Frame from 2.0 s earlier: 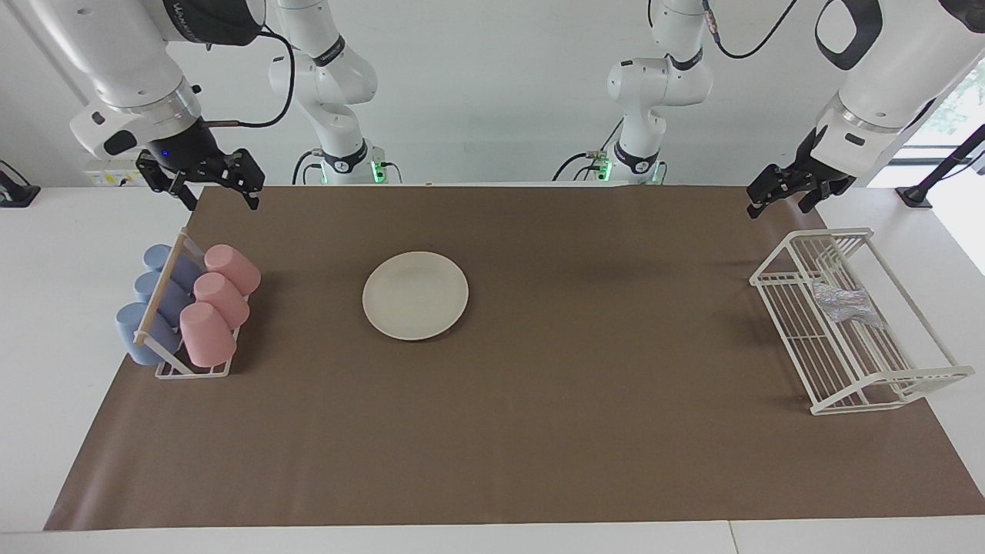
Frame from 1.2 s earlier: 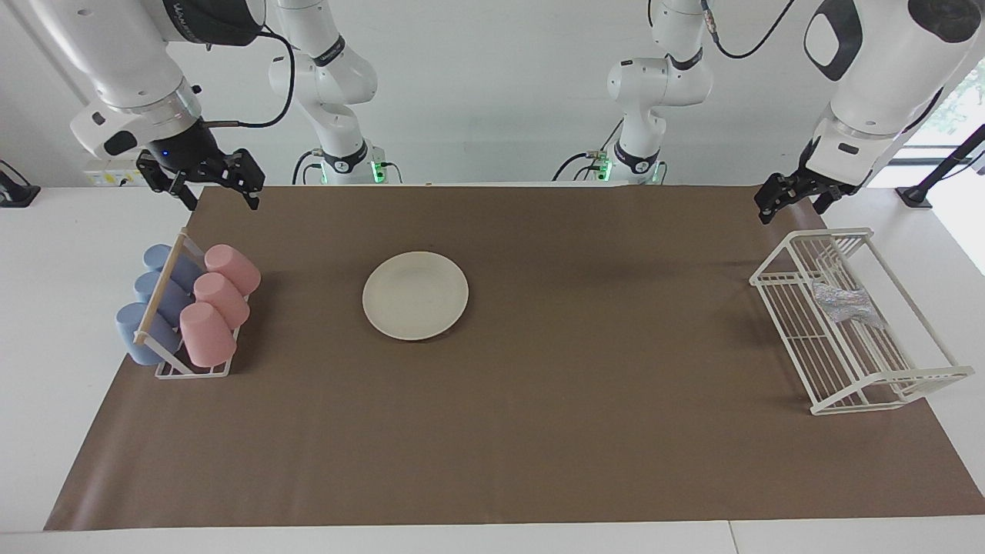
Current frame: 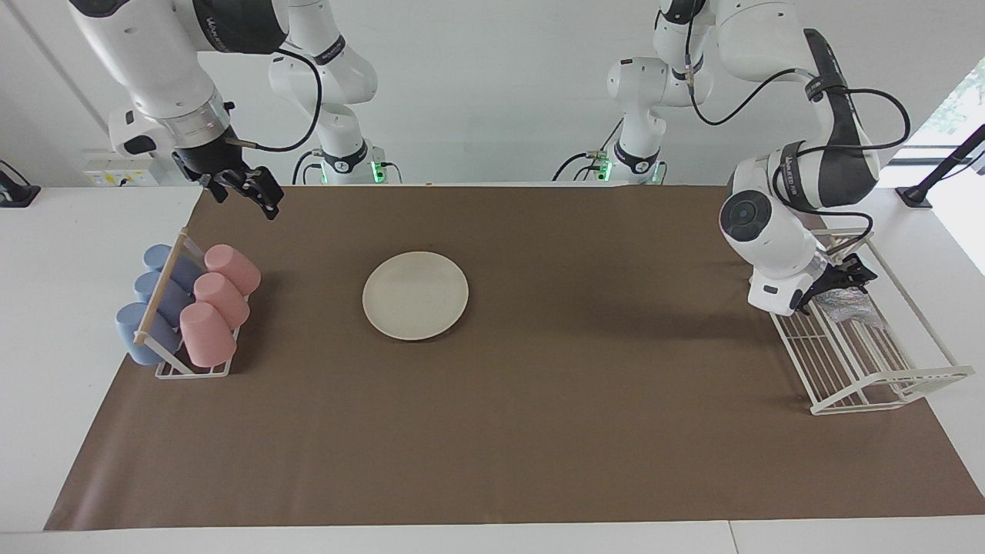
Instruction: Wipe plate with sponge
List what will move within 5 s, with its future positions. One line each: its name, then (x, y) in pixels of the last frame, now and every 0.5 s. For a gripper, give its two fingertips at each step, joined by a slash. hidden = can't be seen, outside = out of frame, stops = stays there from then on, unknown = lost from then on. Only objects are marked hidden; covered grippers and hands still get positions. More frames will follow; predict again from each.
silver mesh sponge: (847, 305) (851, 309) (858, 307) (851, 291) (799, 251) (745, 214) (697, 203) (630, 191) (594, 189) (584, 186) (585, 182)
robot's left gripper: (810, 310)/(863, 289) (817, 316)/(862, 298) (840, 310)/(844, 308) (847, 294)/(849, 292) (788, 245)/(790, 244) (757, 206)/(758, 206) (690, 200)/(690, 200) (639, 186)/(638, 187) (603, 187)/(603, 188) (602, 181)/(601, 182) (601, 178)/(600, 180)
robot's right gripper: (226, 200)/(273, 216) (303, 192)/(340, 219) (363, 179)/(381, 213) (444, 168)/(452, 208) (497, 171)/(504, 212) (496, 164)/(504, 204) (506, 157)/(516, 197) (536, 156)/(547, 193) (552, 150)/(562, 187) (556, 150)/(567, 184) (566, 160)/(576, 191)

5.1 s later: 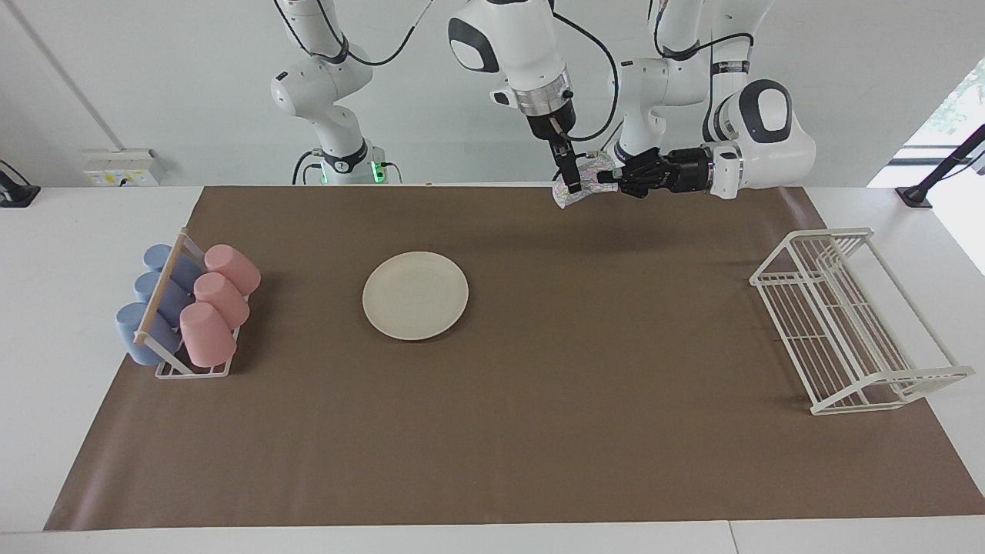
silver mesh sponge: (585, 182) (586, 177) (588, 174) (587, 176) (555, 186) (465, 240) (435, 268) (422, 279) (401, 286) (422, 279) (433, 276)
robot's left gripper: (601, 178)/(600, 180) (600, 176)/(599, 177) (599, 174)/(599, 175) (605, 162)/(602, 179) (611, 161)/(608, 186) (622, 187)/(632, 207) (672, 206)/(698, 216) (688, 214)/(721, 221) stops
robot's right gripper: (566, 160)/(576, 191) (570, 172)/(574, 184) (572, 179)/(573, 179) (570, 179)/(570, 180) (540, 188)/(540, 189) (431, 257)/(431, 257) (422, 274)/(422, 275) (408, 287)/(409, 288) (388, 296)/(389, 297) (413, 288)/(414, 288) (425, 284)/(425, 284)

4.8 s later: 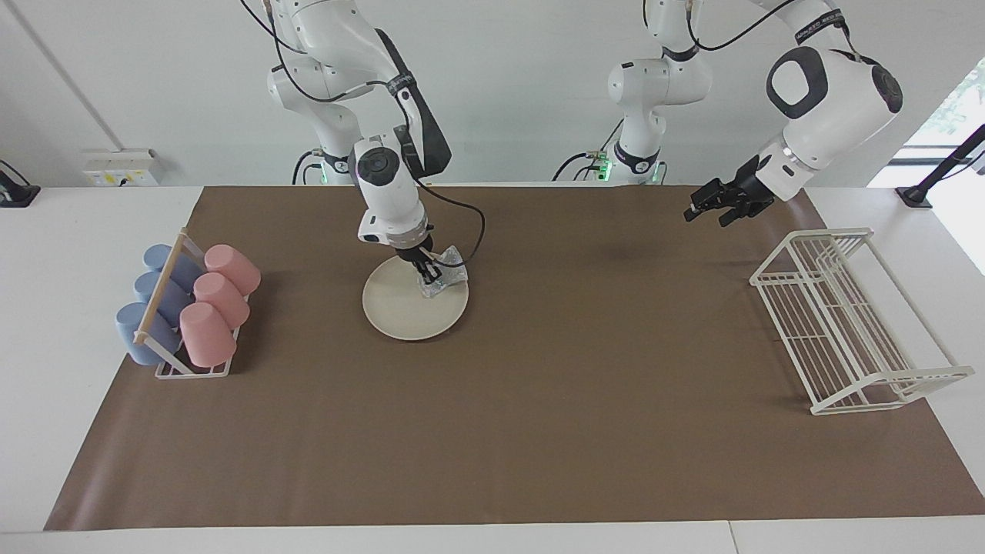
silver mesh sponge: (443, 272) (420, 281) (409, 285) (440, 273) (466, 256) (490, 229) (512, 188) (543, 188) (551, 189) stops
robot's left gripper: (689, 218)/(721, 223) (688, 218)/(721, 223) (686, 218)/(718, 223) (685, 218)/(717, 223) (684, 218)/(717, 223) (676, 217)/(707, 223) (643, 195)/(659, 210) (614, 174)/(623, 195) (573, 159)/(582, 191) (566, 167)/(572, 190) (564, 178)/(564, 179)
robot's right gripper: (430, 281)/(430, 282) (408, 290)/(409, 291) (397, 294)/(398, 295) (430, 282)/(431, 283) (441, 279)/(442, 280) (477, 230)/(478, 230) (489, 193)/(489, 194) (535, 191)/(536, 192) stops

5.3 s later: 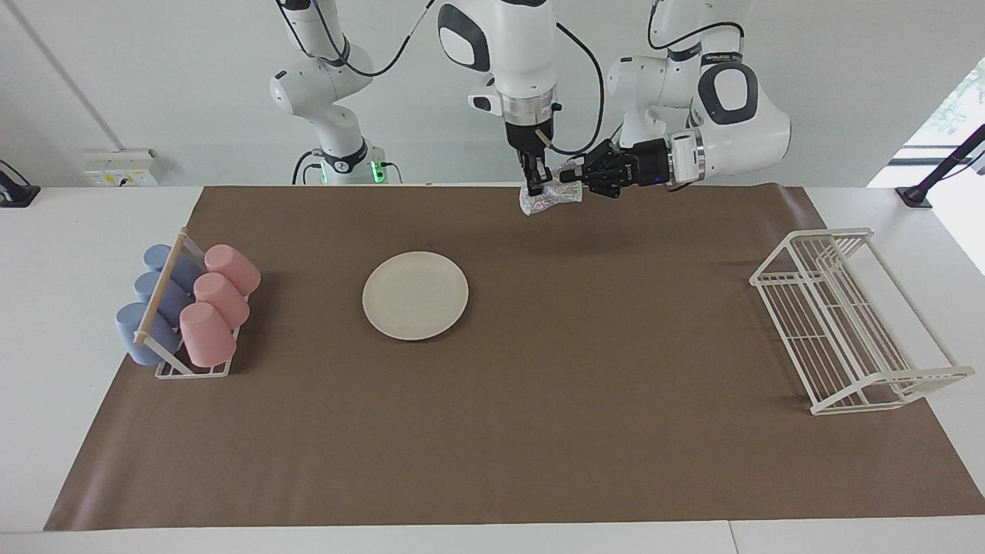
silver mesh sponge: (551, 192) (552, 192) (577, 208) (618, 221) (652, 228) (692, 211) (738, 200) (785, 203) (814, 228) (845, 280) (845, 289)
robot's left gripper: (564, 178)/(565, 179) (566, 178)/(566, 180) (588, 193)/(589, 194) (628, 207)/(630, 208) (659, 212)/(661, 212) (684, 198)/(686, 198) (725, 190)/(728, 189) (771, 194)/(773, 193) (799, 229)/(801, 228) (830, 279)/(832, 278) (821, 285)/(823, 284)
robot's right gripper: (535, 193)/(535, 194) (526, 181)/(539, 206) (446, 188)/(477, 215) (322, 208)/(366, 225) (266, 207)/(317, 215) (240, 212)/(293, 216) (209, 218)/(264, 218) stops

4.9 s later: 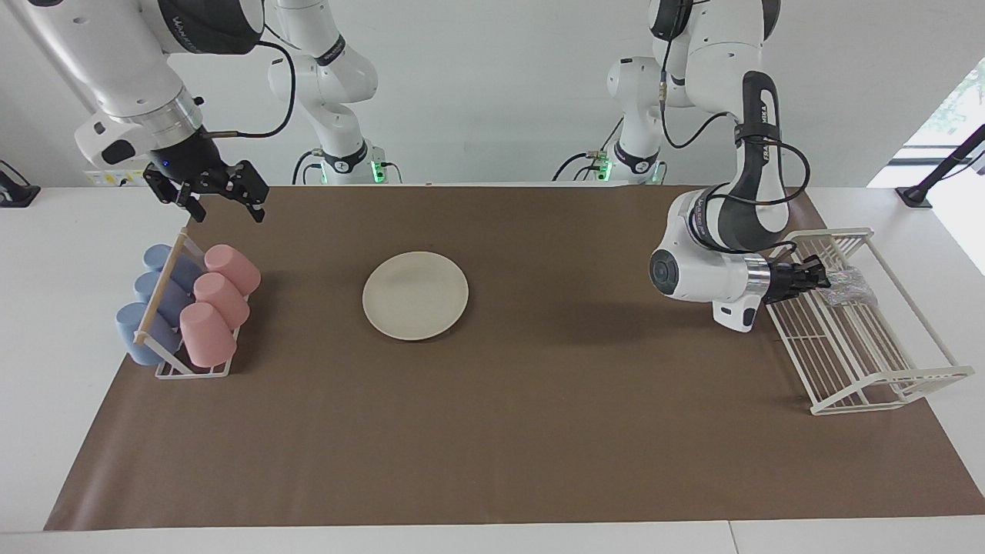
robot's left gripper: (823, 285)/(825, 283) (817, 288)/(820, 286) (799, 297)/(832, 277) (791, 300)/(833, 274) (797, 268)/(846, 239) (794, 206)/(840, 185) (755, 167)/(800, 162) (745, 186)/(791, 183) (757, 198)/(805, 195) (747, 221)/(794, 218) (750, 222)/(802, 220)

